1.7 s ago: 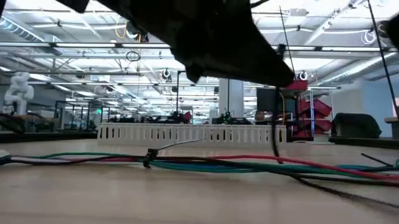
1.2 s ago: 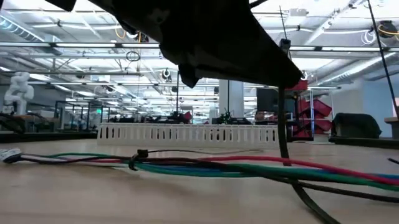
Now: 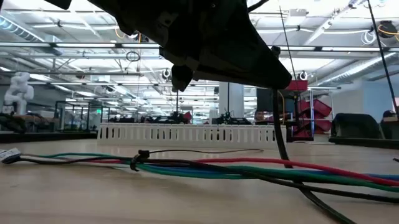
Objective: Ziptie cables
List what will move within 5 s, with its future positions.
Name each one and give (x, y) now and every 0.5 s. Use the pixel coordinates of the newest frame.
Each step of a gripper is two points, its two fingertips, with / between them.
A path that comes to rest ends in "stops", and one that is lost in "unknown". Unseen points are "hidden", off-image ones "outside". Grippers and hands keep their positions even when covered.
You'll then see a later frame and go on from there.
black zip tie: (285, 157) (284, 159) (284, 160) (284, 161) (284, 156) (285, 144) (305, 146) (274, 128) (272, 131) (270, 126) (266, 121)
multicolored cable bundle: (209, 169) (209, 170) (209, 172) (209, 172) (209, 167) (209, 158) (211, 168) (211, 167) (211, 168) (210, 165) (209, 162)
left gripper: (289, 83)/(285, 80) (284, 87)/(280, 84) (280, 91)/(276, 88) (279, 92)/(275, 89) (279, 90)/(275, 88) (273, 83)/(269, 80) (268, 78)/(265, 76) (254, 73)/(250, 70) (256, 98)/(253, 94) (261, 87)/(259, 83) (263, 81)/(261, 77)
right gripper: outside outside outside outside outside outside (309, 54)/(313, 62) (284, 62)/(287, 71) (273, 95)/(276, 102) (272, 102)/(275, 110) (267, 98)/(270, 106)

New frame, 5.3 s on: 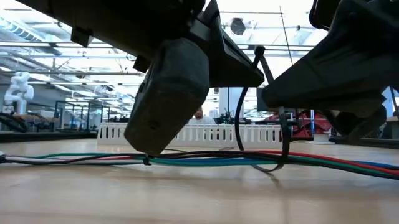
black zip tie: (263, 118) (262, 118) (269, 119) (271, 117) (267, 116) (260, 116) (257, 115) (257, 115) (259, 113) (261, 109) (261, 98)
left gripper: (262, 80)/(260, 77) (262, 80)/(260, 77) (267, 91)/(264, 87) (274, 91)/(270, 88) (270, 91)/(266, 87) (263, 92)/(259, 89) (262, 93)/(258, 89) (264, 92)/(261, 88) (268, 92)/(265, 88) stops
right gripper: (262, 93)/(266, 101) (261, 88)/(264, 96) (266, 84)/(268, 90) (265, 71)/(268, 77) (261, 67)/(264, 74) (255, 69)/(258, 77) (272, 61)/(271, 73) (291, 33)/(283, 55) (246, 57)/(249, 65) (249, 54)/(251, 61) (247, 27)/(249, 33)

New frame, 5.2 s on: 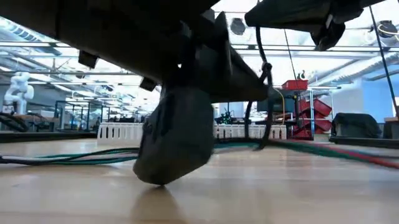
black zip tie: (262, 93) (268, 103) (274, 112) (278, 118) (277, 119) (270, 123) (267, 122) (263, 113) (261, 89) (268, 97) (276, 106)
multicolored cable bundle: (207, 148) (207, 154) (206, 160) (206, 164) (206, 164) (206, 164) (206, 164) (206, 161) (207, 149) (206, 156) (206, 162)
left gripper: (267, 95)/(264, 91) (265, 80)/(255, 81) (263, 66)/(246, 71) (267, 62)/(245, 71) (275, 75)/(254, 86) (266, 94)/(251, 100) (264, 99)/(252, 102) (263, 103)/(257, 104) (263, 102)/(257, 104) (277, 93)/(265, 96) (291, 85)/(272, 89)
right gripper: (246, 16)/(247, 22) (251, 28)/(253, 34) (257, 40)/(259, 46) (260, 48)/(262, 54) (259, 49)/(262, 54) (256, 51)/(259, 56) (254, 49)/(257, 55) (252, 41)/(255, 47) outside outside (274, 11)/(277, 16)

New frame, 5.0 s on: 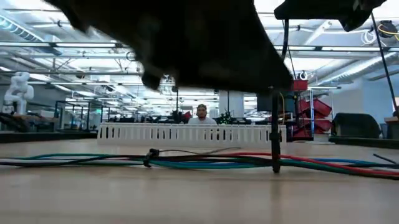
black zip tie: (276, 106) (271, 100) (271, 91) (270, 92) (269, 87) (269, 84) (269, 80) (271, 74) (280, 79) (289, 88) (273, 91)
multicolored cable bundle: (206, 162) (206, 162) (206, 159) (206, 160) (207, 158) (207, 156) (207, 158) (208, 161) (211, 162) (214, 163) (215, 161)
left gripper: (291, 85)/(272, 89) (282, 109)/(246, 113) (277, 114)/(247, 119) (271, 117)/(256, 120) (273, 121)/(260, 124) (273, 124)/(261, 126) (272, 138)/(264, 141) (275, 158)/(266, 161) (294, 115)/(276, 124) (316, 50)/(287, 68) (303, 27)/(281, 45)
right gripper: (274, 11)/(277, 16) (271, 2)/(273, 8) (269, 0)/(272, 0) (269, 0)/(271, 0) (267, 0)/(269, 0) (266, 0)/(268, 0) outside outside outside (299, 25)/(302, 30) (274, 69)/(277, 74)

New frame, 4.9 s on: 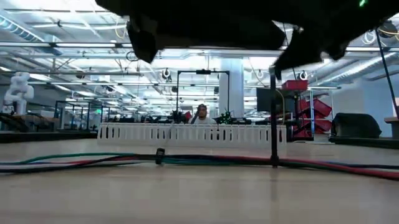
black zip tie: (273, 90) (272, 96) (274, 96) (267, 87) (241, 75) (212, 81) (194, 91) (184, 93) (171, 84) (163, 78) (170, 76)
multicolored cable bundle: (215, 161) (215, 161) (215, 161) (212, 156) (203, 154) (187, 153) (177, 155) (171, 160) (168, 162) (165, 167) (172, 165)
left gripper: (305, 25)/(284, 42) (294, 37)/(268, 55) (295, 122)/(265, 123) (298, 126)/(274, 129) (287, 106)/(259, 107) (215, 129)/(198, 127) (210, 148)/(193, 146) (209, 156)/(193, 156) (206, 158)/(192, 159) (204, 160)/(189, 161) (206, 158)/(192, 160)
right gripper: (274, 64)/(277, 69) (274, 90)/(277, 95) (274, 87)/(278, 92) outside outside (284, 67)/(287, 75) (261, 123)/(266, 128) (246, 151)/(251, 155) (297, 78)/(300, 83) (225, 151)/(230, 154) (287, 156)/(294, 159)

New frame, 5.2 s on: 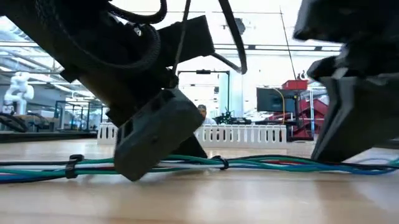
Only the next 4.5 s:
black zip tie: (173, 75) (192, 76) (167, 72) (148, 84) (133, 90) (127, 88) (127, 86) (130, 87) (124, 94) (117, 100)
multicolored cable bundle: (175, 164) (172, 163) (159, 161) (158, 161) (154, 160) (153, 159) (153, 159) (154, 160) (139, 157) (127, 156)
left gripper: (207, 157)/(193, 160) (224, 68)/(219, 68) (190, 50)/(185, 50) (154, 58)/(149, 60) (140, 73)/(135, 75) (130, 62)/(125, 65) (129, 54)/(124, 58) (139, 60)/(134, 63) (134, 80)/(129, 82) (126, 92)/(120, 95)
right gripper: (311, 157)/(320, 161) (297, 61)/(300, 66) (334, 29)/(337, 34) outside (368, 7)/(370, 14) (350, 25)/(353, 31) (323, 44)/(326, 50) (298, 56)/(301, 62) (261, 59)/(262, 67) (223, 109)/(226, 116)

